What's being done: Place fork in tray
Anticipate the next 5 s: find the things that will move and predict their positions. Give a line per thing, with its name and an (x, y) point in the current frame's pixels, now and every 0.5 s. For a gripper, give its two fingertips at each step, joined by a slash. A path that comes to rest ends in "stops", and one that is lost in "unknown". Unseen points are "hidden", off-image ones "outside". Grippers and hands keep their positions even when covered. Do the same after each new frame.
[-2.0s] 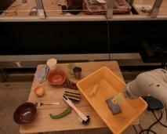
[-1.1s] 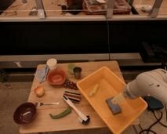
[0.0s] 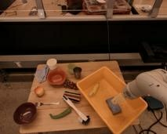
robot's right gripper: (114, 99)/(127, 88) (114, 99)/(127, 88) (109, 93)/(122, 80) (93, 87)/(104, 71) (93, 87)/(104, 71) (89, 88)/(97, 69) (77, 89)/(82, 69) (76, 89)/(82, 69) (65, 87)/(68, 68) (47, 90)/(49, 71) (43, 98)/(45, 82)

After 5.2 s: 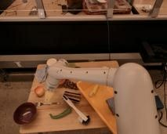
metal fork: (47, 104) (47, 104) (47, 104) (47, 103) (47, 102) (48, 101) (49, 100) (50, 99) (61, 90) (72, 87) (83, 84)
robot's right gripper: (45, 99)/(47, 83) (45, 99)/(47, 83) (45, 103)/(47, 90) (45, 104)/(47, 93) (45, 105)/(46, 94) (45, 101)/(46, 98) (45, 101)/(46, 100) (48, 98)/(48, 97) (50, 88)/(50, 87) (61, 83)/(61, 81) (76, 79)/(77, 78)

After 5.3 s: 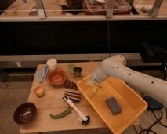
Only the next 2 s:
metal fork: (89, 83) (103, 94) (113, 103) (108, 104) (106, 105)
robot's right gripper: (87, 81)/(87, 80) (107, 92)/(107, 91) (108, 104)/(115, 98) (102, 102)/(114, 93) (102, 102)/(114, 93)

